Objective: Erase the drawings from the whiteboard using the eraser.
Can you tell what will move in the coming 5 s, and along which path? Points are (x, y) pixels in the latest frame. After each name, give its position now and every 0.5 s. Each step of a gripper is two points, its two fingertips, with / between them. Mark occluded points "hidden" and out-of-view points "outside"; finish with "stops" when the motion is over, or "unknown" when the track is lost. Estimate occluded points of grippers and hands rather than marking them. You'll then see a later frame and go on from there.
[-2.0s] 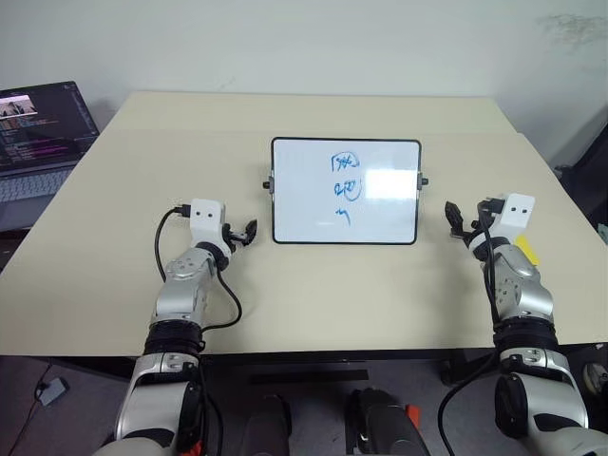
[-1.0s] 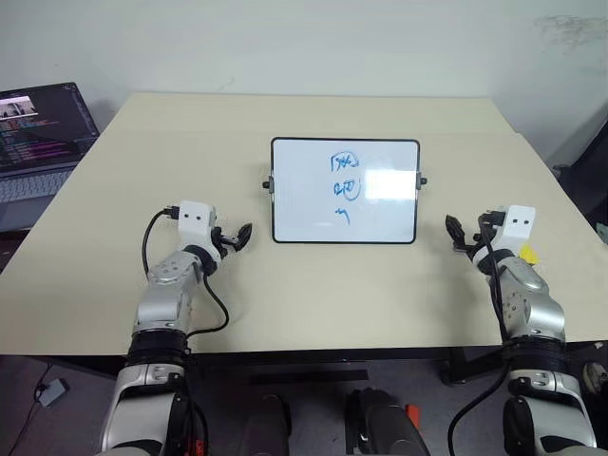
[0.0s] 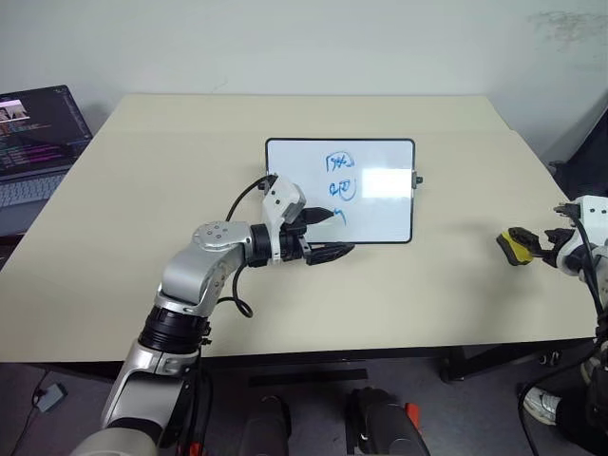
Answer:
yellow and black eraser: (515, 248) (514, 248) (517, 248) (508, 231) (484, 195) (454, 172) (410, 127) (371, 122) (345, 140) (343, 149) (343, 147)
left gripper: (355, 246)/(334, 214) (355, 249)/(334, 217) (352, 250)/(332, 219) (341, 238)/(319, 208) (317, 211)/(289, 184) (295, 196)/(263, 173) (287, 186)/(252, 164) (281, 189)/(246, 167) (280, 196)/(246, 175) (283, 198)/(249, 177) (286, 198)/(253, 176)
right gripper: (509, 230)/(546, 231) (501, 240)/(531, 239) (505, 245)/(524, 242) (497, 229)/(515, 226) (475, 196)/(491, 191) (447, 174)/(462, 167) (404, 134)/(422, 123) (365, 129)/(382, 115) (343, 149)/(357, 135) (341, 157)/(354, 143) (341, 155)/(353, 142)

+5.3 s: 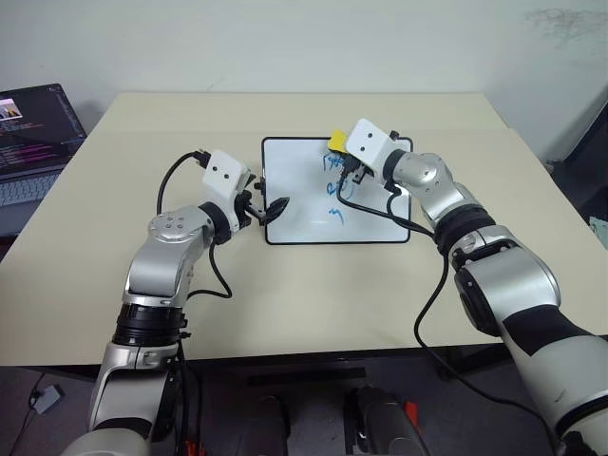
yellow and black eraser: (343, 146) (340, 154) (347, 154) (350, 150) (347, 154) (354, 154) (354, 152) (348, 151) (319, 165) (315, 167) (340, 159)
left gripper: (289, 198)/(256, 176) (292, 203)/(259, 180) (293, 204)/(260, 181) (295, 203)/(261, 180) (296, 202)/(263, 179) (299, 205)/(266, 180) (301, 206)/(268, 181) stops
right gripper: (341, 154)/(352, 141) (339, 162)/(349, 148) (345, 161)/(355, 146) (348, 157)/(359, 142) (346, 162)/(356, 146) (352, 162)/(362, 147) (353, 160)/(363, 145) (346, 159)/(357, 144) (318, 172)/(327, 157) (314, 174)/(323, 159) (338, 167)/(348, 152)

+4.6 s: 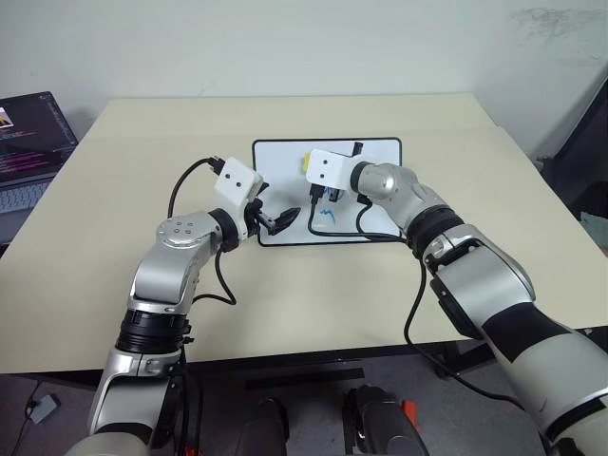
yellow and black eraser: (316, 166) (346, 158) (332, 160) (323, 160) (344, 159) (354, 164) (329, 171) (301, 173) (313, 171) (350, 170) (372, 169)
right gripper: (315, 174)/(324, 159) (344, 165)/(353, 150) (330, 167)/(339, 152) (321, 167)/(330, 152) (342, 167)/(351, 151) (353, 171)/(362, 156) (328, 178)/(336, 163) (300, 181)/(308, 166) (312, 179)/(320, 164) (350, 178)/(357, 162) (371, 177)/(378, 162)

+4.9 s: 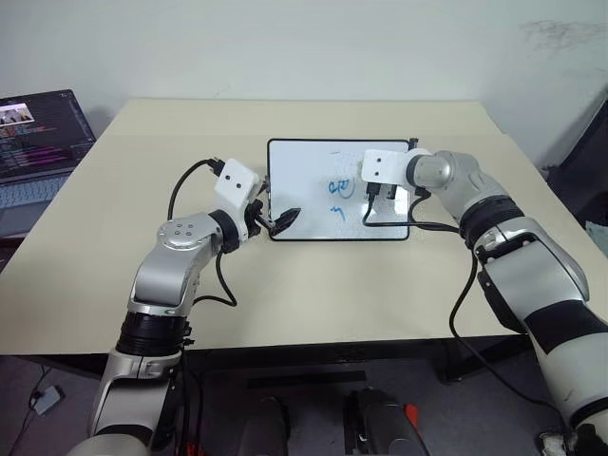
yellow and black eraser: (376, 170) (353, 165) (306, 156) (310, 153) (326, 156) (343, 159) (319, 157) (317, 152) (347, 153) (370, 169) (385, 180)
left gripper: (301, 209)/(269, 185) (302, 208)/(270, 184) (299, 209)/(269, 184) (299, 209)/(268, 185) (302, 208)/(270, 184) (304, 207)/(273, 182) (303, 208)/(271, 183) (301, 207)/(269, 182) (300, 206)/(268, 181) (292, 208)/(261, 182) (285, 213)/(255, 183)
right gripper: (376, 178)/(383, 162) (352, 173)/(360, 158) (304, 163)/(313, 148) (308, 161)/(317, 145) (324, 164)/(334, 149) (341, 167)/(351, 152) (318, 165)/(327, 150) (315, 160)/(325, 144) (345, 161)/(354, 145) (370, 176)/(377, 160) (386, 187)/(391, 171)

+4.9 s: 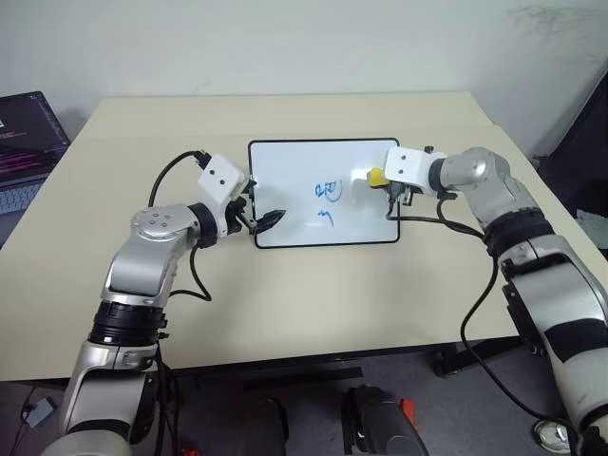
yellow and black eraser: (384, 179) (387, 187) (390, 193) (379, 170) (368, 157) (360, 166) (353, 180) (353, 188) (358, 181) (352, 193) (346, 211)
left gripper: (286, 211)/(256, 182) (281, 219)/(254, 187) (278, 225)/(255, 191) (279, 226)/(256, 191) (281, 226)/(257, 191) (282, 227)/(258, 192) (285, 232)/(261, 197) (288, 238)/(265, 205) stops
right gripper: (385, 185)/(390, 169) (389, 194)/(393, 178) (392, 200)/(395, 184) (380, 178)/(384, 160) (370, 165)/(374, 147) (362, 173)/(367, 155) (354, 188)/(359, 170) (353, 196)/(359, 179) (358, 189)/(365, 173) (352, 200)/(358, 184) (347, 218)/(350, 201)

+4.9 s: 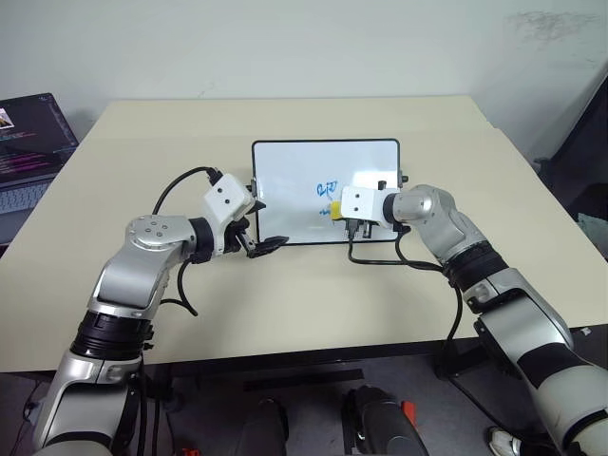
yellow and black eraser: (346, 211) (345, 210) (345, 208) (339, 200) (328, 187) (313, 180) (331, 177) (346, 174) (333, 179) (307, 192) (337, 188)
right gripper: (347, 219)/(351, 201) (347, 218)/(350, 201) (347, 217)/(350, 200) (340, 208)/(344, 191) (329, 194)/(334, 178) (313, 187)/(319, 171) (331, 185)/(337, 168) (346, 182)/(352, 166) (333, 186)/(339, 170) (308, 199)/(313, 183) (338, 195)/(343, 179)

